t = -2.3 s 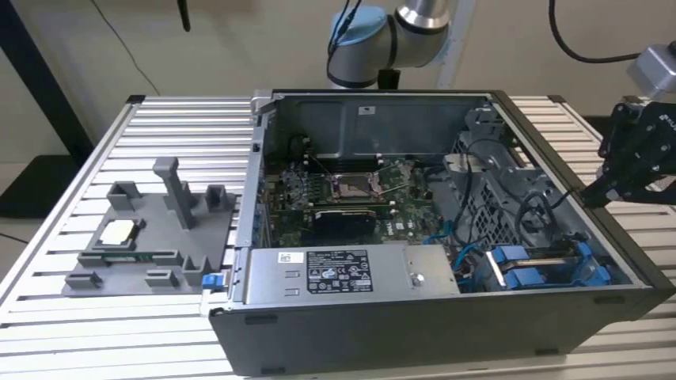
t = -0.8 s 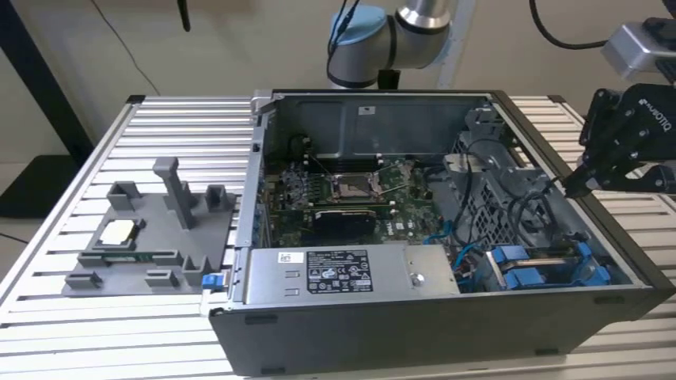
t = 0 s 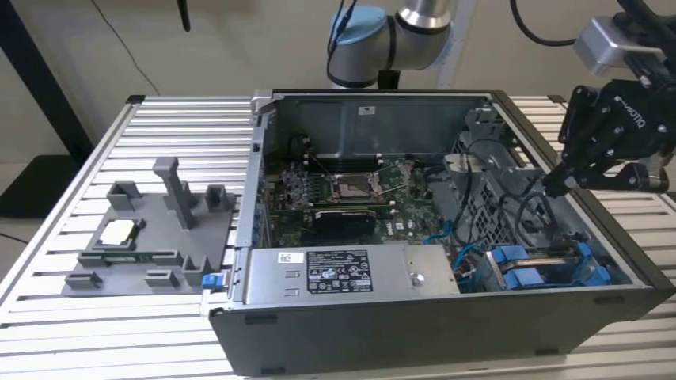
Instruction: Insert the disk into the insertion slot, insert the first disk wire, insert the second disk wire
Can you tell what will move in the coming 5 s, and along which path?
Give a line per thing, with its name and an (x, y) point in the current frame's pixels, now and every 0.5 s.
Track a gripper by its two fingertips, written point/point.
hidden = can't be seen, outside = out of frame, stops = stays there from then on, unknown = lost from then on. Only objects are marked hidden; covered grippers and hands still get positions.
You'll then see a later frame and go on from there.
black disk cable with connector: (527, 202) (525, 205) (523, 208) (522, 209) (522, 210) (522, 212) (522, 213) (523, 215) stops
gripper: (552, 186)/(554, 190) (538, 186)/(539, 191) (535, 186)/(537, 191) (535, 186)/(537, 191) (532, 187)/(534, 191) (532, 192)/(534, 196) (534, 198)/(536, 203) (538, 206)/(540, 210) (540, 213)/(543, 217) (541, 218)/(543, 223) (540, 223)/(543, 227)

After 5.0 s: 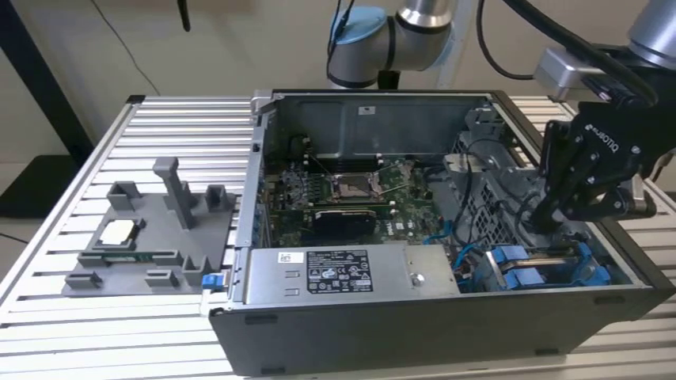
gripper: (540, 223)/(543, 227) (541, 226)/(544, 230) (544, 228)/(546, 232) (543, 232)/(546, 236) (546, 234)/(548, 238) (545, 235)/(548, 239) stops

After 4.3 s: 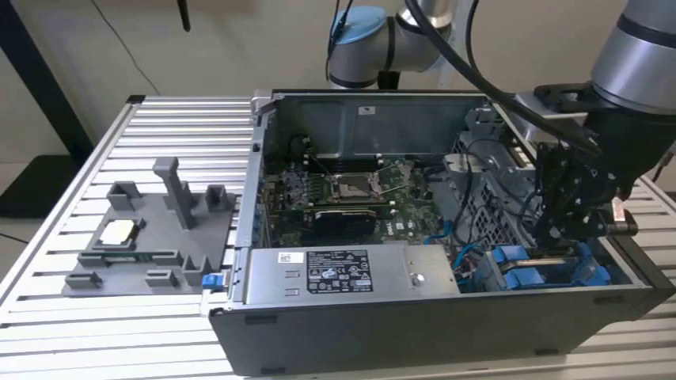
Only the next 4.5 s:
gripper: (542, 237)/(545, 242) (542, 238)/(545, 242) (543, 239)/(545, 243) (542, 240)/(545, 244) (541, 242)/(544, 247) (540, 244)/(543, 249) (542, 236)/(548, 246) (549, 227)/(555, 237) (554, 220)/(560, 230) (560, 211)/(567, 221)

